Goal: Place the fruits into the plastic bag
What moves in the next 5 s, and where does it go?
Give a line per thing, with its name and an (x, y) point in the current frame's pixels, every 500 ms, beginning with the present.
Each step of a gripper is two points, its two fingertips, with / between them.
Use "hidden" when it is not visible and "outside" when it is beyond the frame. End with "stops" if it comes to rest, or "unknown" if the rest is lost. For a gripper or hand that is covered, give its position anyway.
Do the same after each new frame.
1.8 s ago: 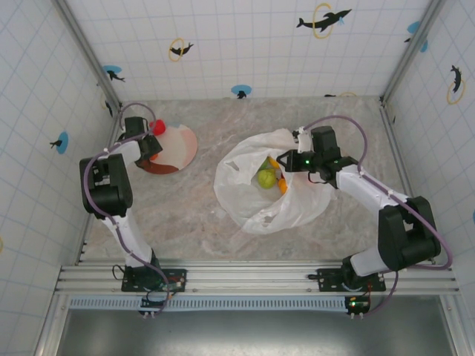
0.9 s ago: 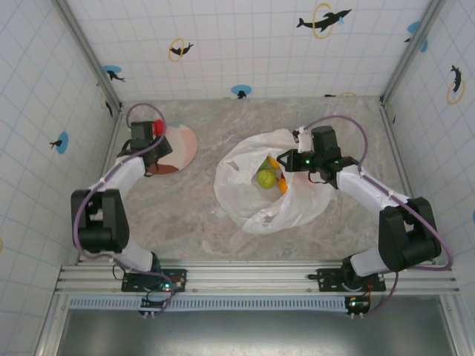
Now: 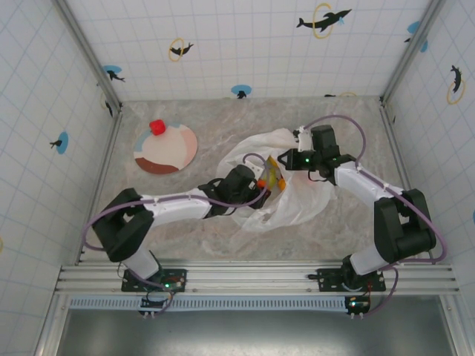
orange tangerine: (260, 188) (266, 191) (272, 189) stops
robot's left gripper: (256, 187)/(269, 193) (260, 187)/(274, 193) (263, 177)/(281, 183) (259, 178)/(278, 185) (253, 173)/(272, 180) (224, 151)/(244, 154) (171, 143)/(192, 136) (146, 142)/(166, 131) (142, 135)/(163, 124) (146, 130)/(166, 122) (151, 128)/(169, 123)

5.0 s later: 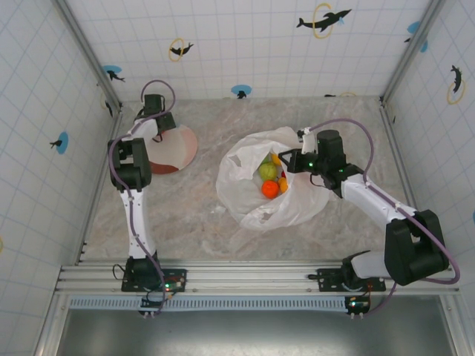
red apple: (157, 127) (160, 128) hidden (190, 139) (224, 167) hidden hidden hidden hidden (252, 177) (252, 177)
robot's left gripper: (150, 128)/(169, 122) (154, 126)/(167, 123) (148, 113)/(160, 108) (170, 120)/(184, 116) (226, 157)/(238, 161) (250, 183)/(262, 190) (246, 174)/(259, 180) (247, 170)/(262, 175) (246, 169)/(263, 174) (242, 179)/(259, 184) (239, 182)/(256, 190)

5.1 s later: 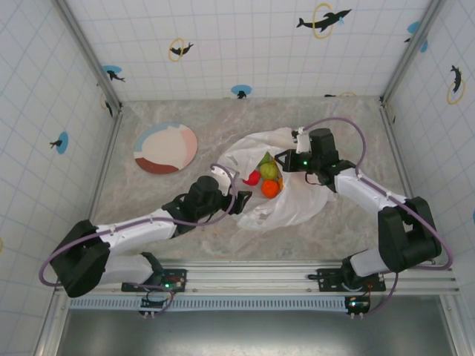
orange tangerine: (270, 189) (270, 189) (269, 188) (269, 188) (269, 188) (270, 186) (270, 182) (267, 177) (263, 174) (259, 170) (258, 172)
red apple: (252, 177) (252, 177) (252, 178) (252, 178) (252, 178) (257, 170) (256, 164) (255, 159) (255, 155) (255, 150) (255, 154)
white plastic bag: (273, 179) (275, 178) (278, 177) (278, 177) (278, 177) (278, 173) (273, 164) (269, 158) (267, 152) (266, 147) (267, 152)
green apple: (264, 159) (264, 159) (264, 159) (264, 159) (264, 159) hidden (253, 157) (253, 151) (255, 144) (257, 138) (259, 143)
robot's left gripper: (234, 184)/(250, 193) (210, 189)/(227, 189) (217, 195)/(233, 194) (231, 196)/(239, 195) (238, 194)/(238, 194) (247, 172)/(247, 172) (250, 150)/(250, 150) (245, 149)/(245, 149) (247, 133)/(247, 133) (238, 121)/(238, 121) (243, 136)/(243, 136)
robot's right gripper: (275, 157)/(275, 157) (277, 155)/(277, 155) (286, 149)/(286, 149) (285, 150)/(286, 150) (285, 150)/(285, 150) (289, 148)/(289, 148) (295, 141)/(295, 141) (294, 146)/(294, 146) (297, 141)/(297, 141) (299, 138)/(299, 138) (295, 142)/(295, 142)

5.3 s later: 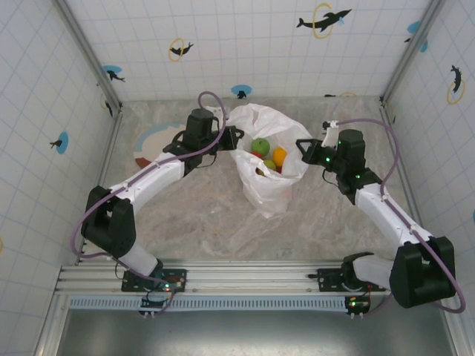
white plastic bag: (268, 156) (270, 156) (267, 154) (262, 152) (260, 153) stops
robot's left gripper: (243, 134)/(243, 134) (243, 132)/(244, 132) (231, 129)/(247, 129) (213, 134)/(236, 137) (183, 139)/(208, 138) (142, 165)/(166, 152) (134, 182)/(158, 170) (136, 185)/(161, 177) (142, 186)/(167, 182) stops
robot's right gripper: (297, 142)/(297, 142) (302, 141)/(303, 141) (298, 136)/(314, 138) (306, 127)/(329, 129) (322, 122)/(350, 124) (332, 147)/(360, 154) (327, 173)/(353, 179) (327, 179)/(353, 183) (327, 184)/(353, 187) stops

